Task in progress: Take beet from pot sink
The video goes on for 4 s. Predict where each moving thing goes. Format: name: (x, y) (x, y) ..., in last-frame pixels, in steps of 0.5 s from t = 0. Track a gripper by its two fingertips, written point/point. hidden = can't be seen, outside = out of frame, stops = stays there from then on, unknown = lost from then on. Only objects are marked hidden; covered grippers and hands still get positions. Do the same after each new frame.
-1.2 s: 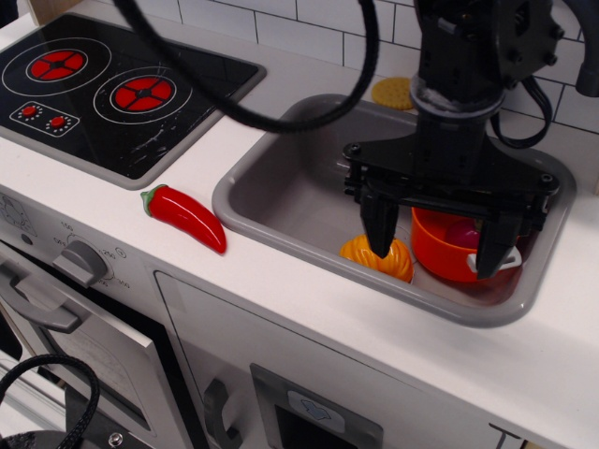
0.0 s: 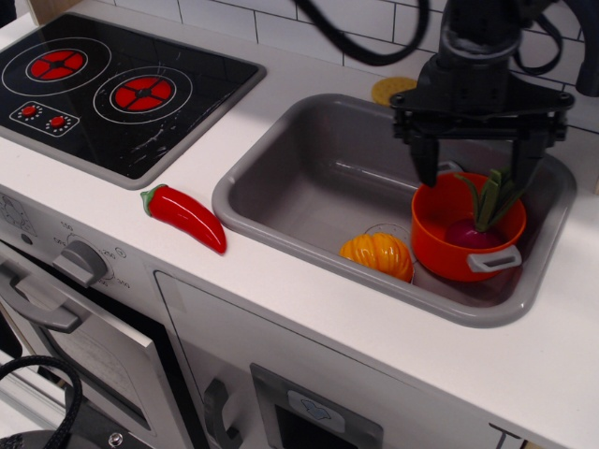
purple toy beet with green leaves: (479, 220) (480, 219) (481, 218) (480, 212) (473, 181) (467, 149) (391, 139) (330, 160) (309, 188)
black robot gripper: (429, 185)/(518, 188) (454, 190)/(522, 192) (479, 195)/(525, 195) (497, 191)/(524, 191) (482, 153)/(507, 154) (467, 116)/(490, 117) (384, 104)/(404, 103) (323, 126)/(342, 123) (301, 157)/(327, 154)

